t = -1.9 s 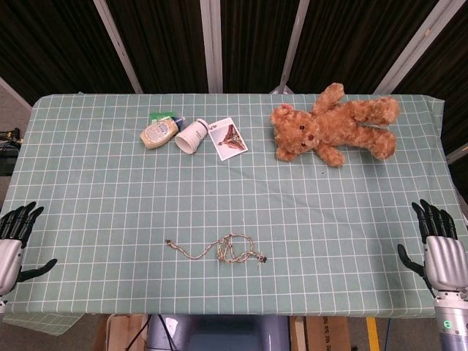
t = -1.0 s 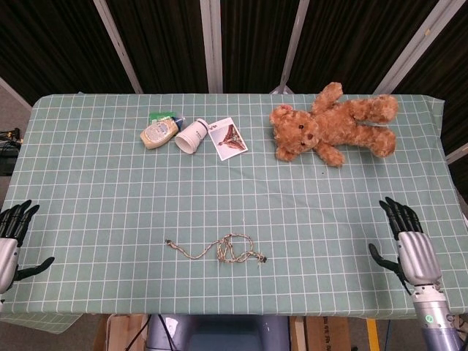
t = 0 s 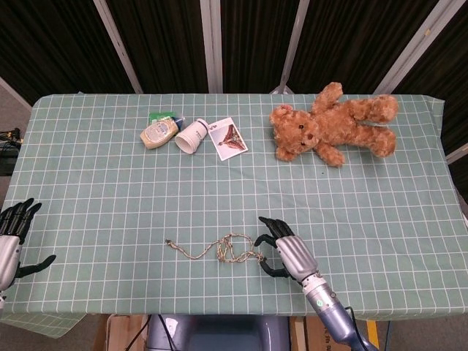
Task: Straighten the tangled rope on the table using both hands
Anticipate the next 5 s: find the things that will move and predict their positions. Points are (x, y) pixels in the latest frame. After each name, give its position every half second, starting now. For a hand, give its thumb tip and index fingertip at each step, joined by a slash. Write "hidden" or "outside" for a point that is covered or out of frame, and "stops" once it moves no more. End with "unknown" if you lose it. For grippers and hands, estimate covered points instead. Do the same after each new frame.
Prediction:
beige braided rope: (223, 249) (223, 249) (223, 249) (223, 250) (223, 250) (224, 250) (225, 250) (229, 248) (257, 243) stops
left hand: (55, 256)/(41, 203) (56, 256)/(42, 203) (56, 256)/(42, 203) (56, 256)/(42, 203) (56, 256)/(41, 203) (56, 256)/(41, 203) (56, 256)/(41, 203) (58, 255)/(43, 203) (68, 257)/(58, 203) (114, 252)/(119, 223) (164, 249)/(170, 232)
right hand: (262, 261)/(255, 245) (258, 263)/(253, 249) (254, 264)/(250, 253) (254, 263)/(255, 257) (254, 263)/(256, 258) (255, 263)/(256, 258) (260, 261)/(261, 257) (273, 250)/(274, 246) (303, 241)/(303, 236) stops

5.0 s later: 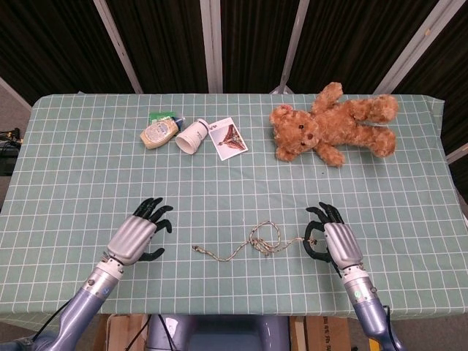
beige braided rope: (259, 243) (260, 243) (262, 242) (264, 242) (264, 242) (263, 240) (254, 237) (238, 234) (228, 235) stops
left hand: (164, 249)/(170, 232) (189, 250)/(194, 238) (202, 251)/(206, 242) (205, 253)/(208, 244) (205, 254)/(207, 249) (199, 250)/(200, 246) (168, 235)/(169, 231) (122, 228)/(122, 223) (96, 230)/(96, 225) (88, 232)/(87, 227) (89, 235)/(89, 232)
right hand: (306, 241)/(306, 237) (307, 240)/(308, 236) (308, 238)/(310, 234) (309, 237)/(311, 233) (309, 237)/(311, 233) (312, 236)/(314, 232) (327, 232)/(328, 229) (346, 233)/(348, 229) (358, 232)/(360, 229) (363, 233)/(365, 229) (363, 235)/(365, 231)

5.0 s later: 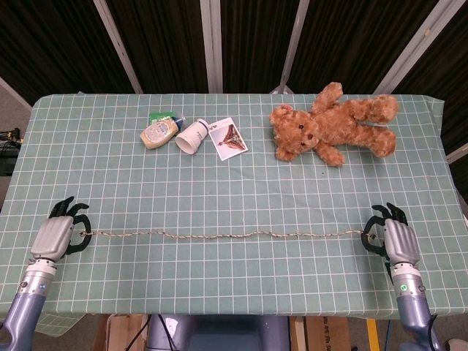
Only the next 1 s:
left hand: (89, 235)/(89, 232) (94, 238)/(94, 234) (90, 243)/(89, 215)
right hand: (363, 235)/(365, 231) (362, 238)/(363, 235) (365, 237)/(372, 210)

